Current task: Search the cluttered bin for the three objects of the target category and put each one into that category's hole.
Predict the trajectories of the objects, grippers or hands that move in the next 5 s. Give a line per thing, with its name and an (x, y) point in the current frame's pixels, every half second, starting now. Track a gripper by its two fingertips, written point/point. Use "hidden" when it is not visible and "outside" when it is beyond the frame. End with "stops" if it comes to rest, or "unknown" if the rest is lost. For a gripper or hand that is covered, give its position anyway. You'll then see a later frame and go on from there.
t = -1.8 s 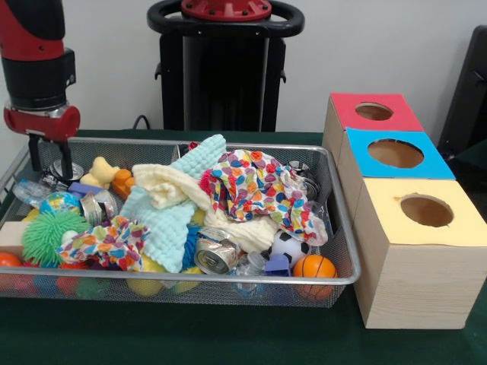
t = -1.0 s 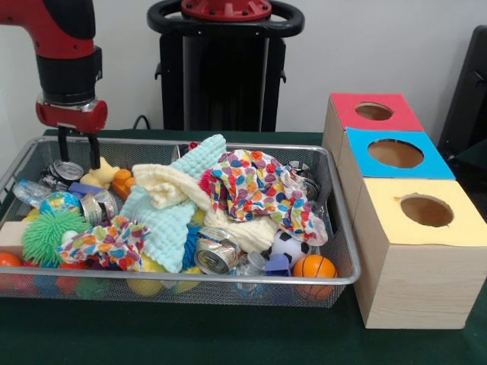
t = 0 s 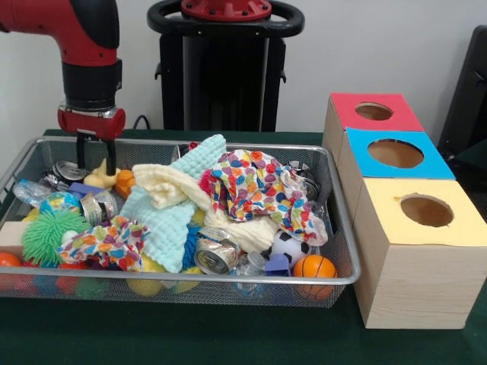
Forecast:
gripper: (107, 173)/(85, 169) (109, 178)/(88, 174) (105, 177)/(91, 174) (101, 179)/(101, 179) (103, 173)/(103, 173) (108, 160)/(108, 160) (133, 182)/(133, 182) (149, 196)/(127, 189) (134, 192)/(112, 185) (110, 181)/(91, 173) (107, 169)/(90, 161)

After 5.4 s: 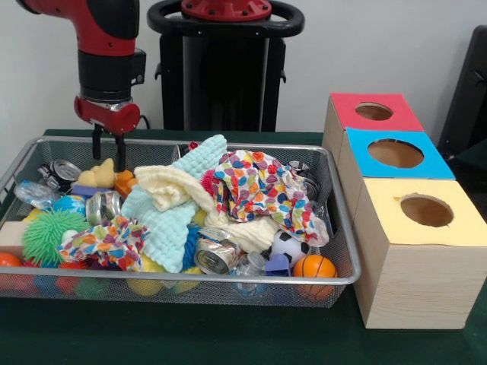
yellow plush toy: (97, 176) (97, 176) (93, 177) (86, 176) (80, 176) stops
crushed black can: (59, 176) (59, 176) (56, 173) (51, 167) (48, 162) stops
gripper: (117, 167)/(99, 160) (126, 173)/(108, 166) (120, 173)/(103, 166) (113, 171)/(96, 164) (106, 170)/(89, 163) (96, 165)/(92, 164) (100, 166)/(100, 166) (110, 170)/(93, 163) (110, 170)/(93, 162) (108, 169)/(91, 162) (100, 164)/(83, 157)

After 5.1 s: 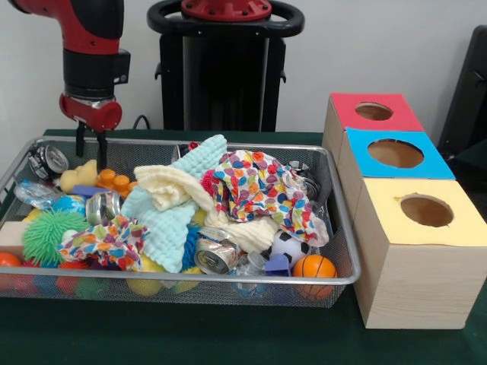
yellow plush toy: (79, 176) (79, 177) (76, 179) (75, 179) (75, 181) (87, 189) (99, 197) (104, 194) (112, 182) (109, 167) (111, 145)
crushed black can: (48, 163) (48, 162) (50, 161) (51, 161) (51, 162) (60, 166) stops
gripper: (98, 164)/(82, 156) (96, 172)/(81, 164) (92, 186)/(76, 178) (88, 185)/(77, 180) (83, 183)/(83, 183) (99, 191)/(99, 191) (107, 205)/(107, 205) (112, 206)/(112, 206) (117, 190)/(117, 190) (116, 169)/(116, 169) (117, 146)/(117, 146)

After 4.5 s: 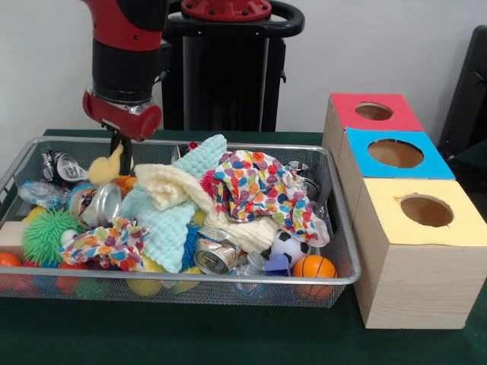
yellow plush toy: (109, 167) (111, 145) (147, 105) (197, 95) (263, 97) (313, 88) (342, 81) (354, 83) (360, 84) (373, 77) (384, 71)
gripper: (116, 170)/(116, 169) (117, 147)/(117, 147) (156, 99)/(156, 99) (205, 97)/(205, 97) (269, 100)/(269, 100) (322, 88)/(322, 88) (344, 82)/(344, 82) (356, 86)/(356, 86) (359, 87)/(359, 87) (373, 80)/(373, 80) (388, 72)/(388, 72)

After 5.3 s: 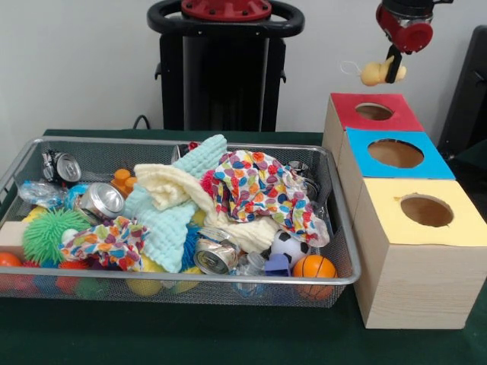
yellow plush toy: (382, 73) (370, 86) (370, 97) (376, 103) (383, 105) (379, 110) (377, 114) (378, 114) (387, 107) (381, 102) (378, 102)
gripper: (384, 74)/(384, 74) (369, 90)/(368, 89) (370, 99)/(370, 99) (378, 105)/(378, 105) (383, 107)/(383, 107) (381, 110)/(381, 110) (377, 119)/(377, 119) (379, 118)/(379, 118) (388, 111)/(388, 111) (380, 103)/(380, 103) (378, 104)/(378, 104)

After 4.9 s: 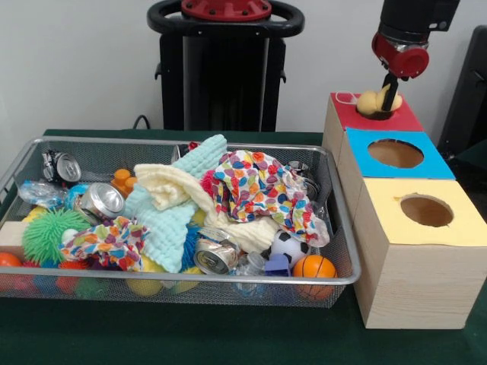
gripper: (378, 104)/(378, 104) (379, 104)/(379, 104) (379, 104)/(379, 104) (374, 117)/(374, 117) (357, 144)/(357, 144) (357, 144)/(357, 144) (360, 145)/(353, 137) (360, 145)/(353, 137) (359, 143)/(357, 141) (358, 143)/(358, 143) (362, 140)/(362, 140)

